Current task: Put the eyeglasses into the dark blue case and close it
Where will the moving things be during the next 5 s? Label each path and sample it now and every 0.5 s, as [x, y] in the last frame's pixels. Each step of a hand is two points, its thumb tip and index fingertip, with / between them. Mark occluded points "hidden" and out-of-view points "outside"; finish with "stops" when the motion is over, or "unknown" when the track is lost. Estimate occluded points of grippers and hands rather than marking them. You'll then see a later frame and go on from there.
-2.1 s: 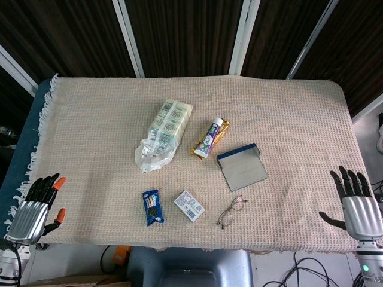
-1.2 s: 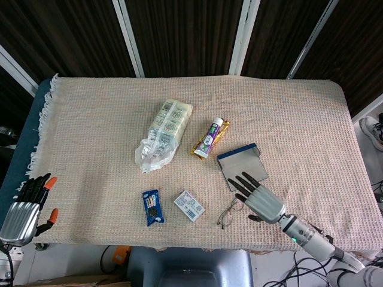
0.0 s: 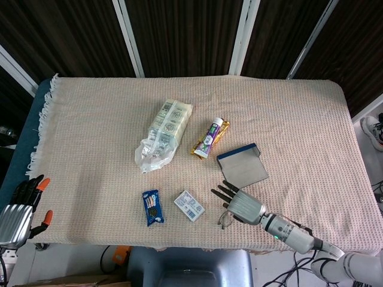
thin-framed eyeglasses: [232, 212] [233, 211] [235, 202] [243, 179] [246, 164] [242, 164] [239, 164] stops
left robot hand: [51, 210]/[49, 179] [51, 210]/[49, 179] [51, 210]/[49, 179] [52, 210]/[51, 178] [54, 209]/[53, 178] stops
right robot hand: [233, 215]/[224, 206] [232, 214]/[226, 207] [233, 205]/[228, 198] [241, 181]/[236, 174] [244, 167]/[238, 160] [241, 167]/[234, 159] [238, 166]/[231, 156] [238, 164]/[229, 150] [239, 163]/[230, 148] [237, 163]/[227, 148] [237, 162]/[227, 148]

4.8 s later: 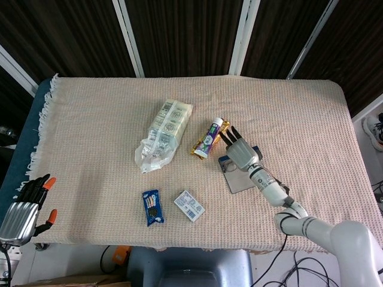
thin-framed eyeglasses: [238, 163] [238, 163] [237, 162] [237, 162] [236, 162] [236, 161] [234, 158] [233, 156] [239, 161] [247, 174] hidden
dark blue glasses case: [244, 169] [244, 170] [244, 171] [244, 172] [244, 172] [242, 170] [239, 166] [236, 161] [242, 165] [249, 176] [253, 182]
right robot hand: [237, 163]/[227, 148] [237, 162]/[226, 147] [243, 172]/[229, 152] [253, 188]/[239, 167] [255, 192]/[244, 173] [251, 189]/[243, 172] [247, 183]/[240, 169] [244, 175]/[239, 162] [244, 176]/[240, 167] [251, 187]/[247, 178] [257, 190]/[256, 181]

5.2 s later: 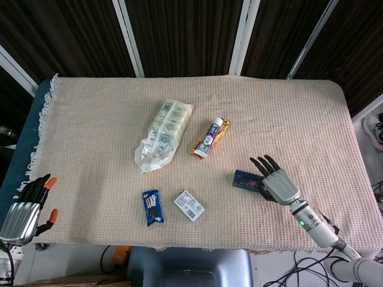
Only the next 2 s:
dark blue glasses case: [254, 182] [259, 178] stops
right robot hand: [259, 189]/[259, 179] [267, 185]/[262, 168] [276, 184]/[264, 164] [282, 185]/[267, 161] [295, 213]/[297, 174]

